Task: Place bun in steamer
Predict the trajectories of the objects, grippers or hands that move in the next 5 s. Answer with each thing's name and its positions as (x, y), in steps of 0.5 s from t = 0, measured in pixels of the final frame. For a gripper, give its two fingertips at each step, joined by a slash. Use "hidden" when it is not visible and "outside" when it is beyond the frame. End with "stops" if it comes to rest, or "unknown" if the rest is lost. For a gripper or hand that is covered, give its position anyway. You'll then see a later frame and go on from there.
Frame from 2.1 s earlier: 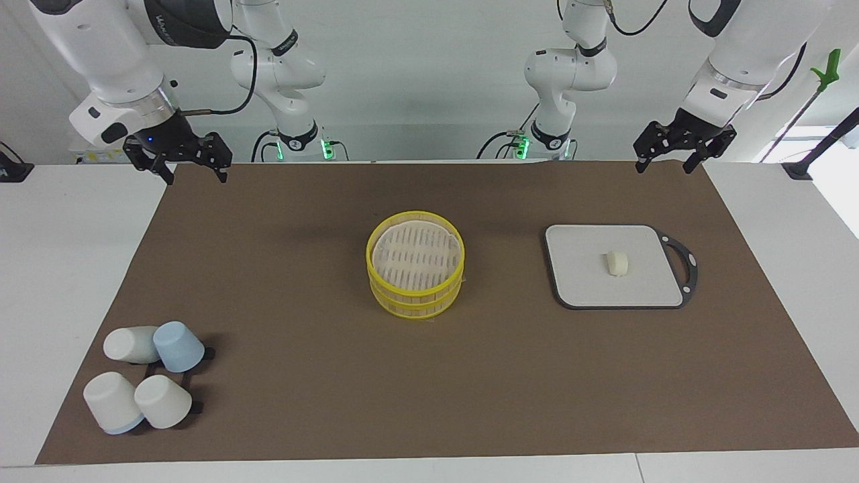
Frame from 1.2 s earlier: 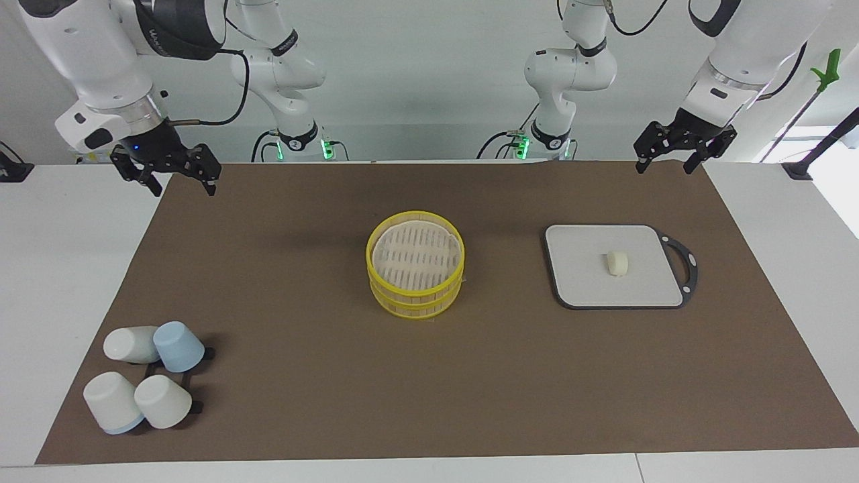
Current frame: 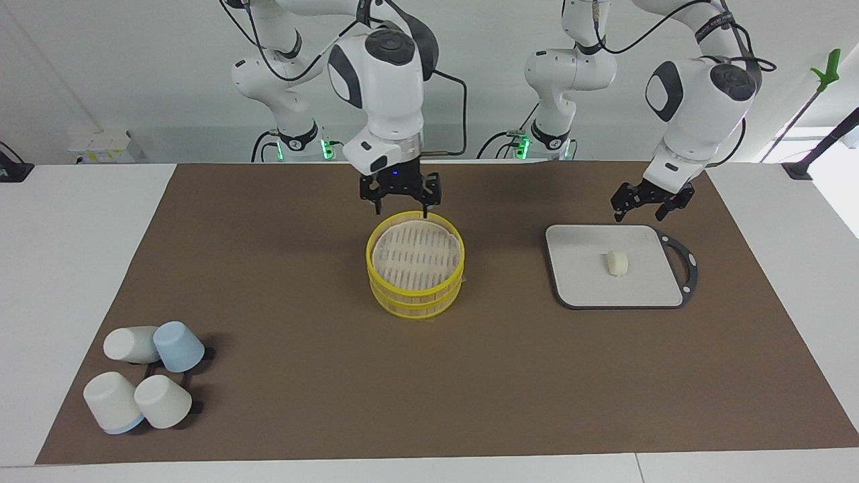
yellow-rimmed bamboo steamer lid: (415, 256) (415, 256) (415, 256) (415, 256) (414, 256) (413, 256) (400, 251) (305, 264) (268, 275) stops
small white bun: (616, 263) (616, 263) (616, 263) (616, 263) (616, 263) (615, 264) (621, 255) (574, 247) (483, 248) (430, 261) (424, 271)
robot's left gripper: (620, 219)/(658, 218) (612, 245)/(648, 244) (605, 255)/(641, 256) (599, 261)/(634, 263) (602, 265)/(626, 266) (610, 266)/(618, 266) (614, 256)/(623, 256) (569, 248)/(579, 248) (457, 248)/(468, 248) (419, 268)/(430, 268) (409, 273)/(434, 273)
robot's right gripper: (377, 213)/(420, 216) (427, 225)/(467, 228) (433, 232)/(472, 232) (436, 239)/(475, 238) (442, 247)/(475, 246) (456, 250)/(463, 250) (448, 245)/(452, 245) (366, 249)/(370, 249) (324, 260)/(328, 260) (317, 261)/(321, 260) (317, 262)/(321, 262)

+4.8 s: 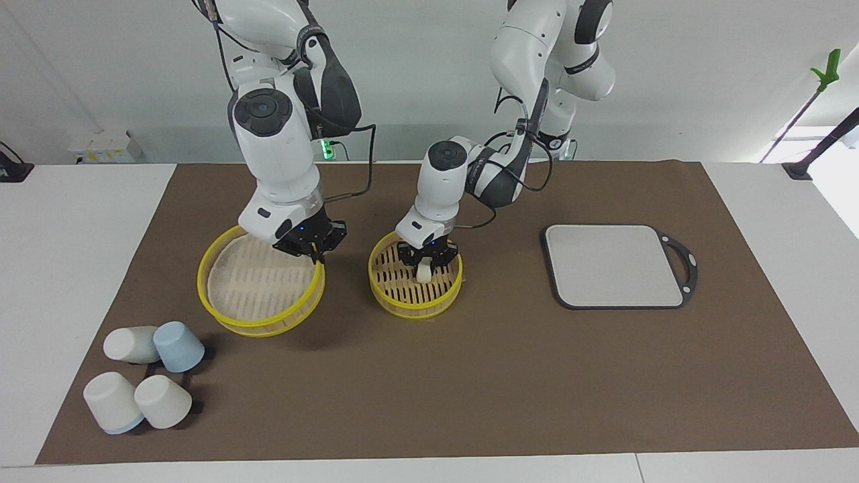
yellow-rimmed bamboo steamer lid: (260, 278) (269, 274) (322, 255) (395, 242) (419, 247) (415, 251) stops
robot's left gripper: (416, 274)/(429, 275) (407, 270)/(442, 269) (464, 241)/(502, 237) (557, 208)/(596, 204) (620, 190)/(661, 186) (635, 171)/(678, 168) (640, 172)/(683, 169) stops
robot's right gripper: (316, 261)/(320, 260) (319, 261)/(323, 260) (360, 251)/(364, 251) (458, 221)/(462, 221) (466, 243)/(470, 243) (460, 249)/(464, 249) (458, 250)/(461, 250) (460, 251)/(463, 251) (460, 252)/(463, 252) (457, 251)/(467, 251) (412, 239)/(453, 236)

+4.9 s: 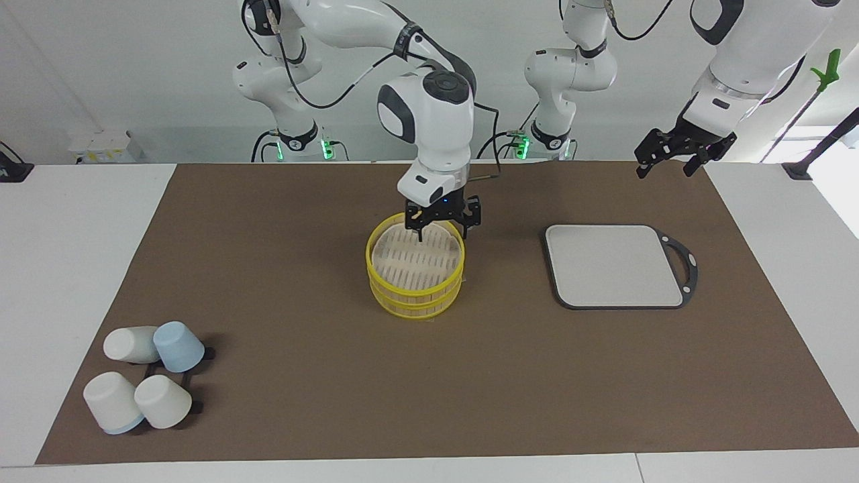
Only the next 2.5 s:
robot's right gripper: (424, 241)/(463, 239) (302, 234)/(349, 225) (212, 208)/(263, 200) (190, 192)/(240, 188) (159, 194)/(209, 192) (159, 194)/(209, 193)

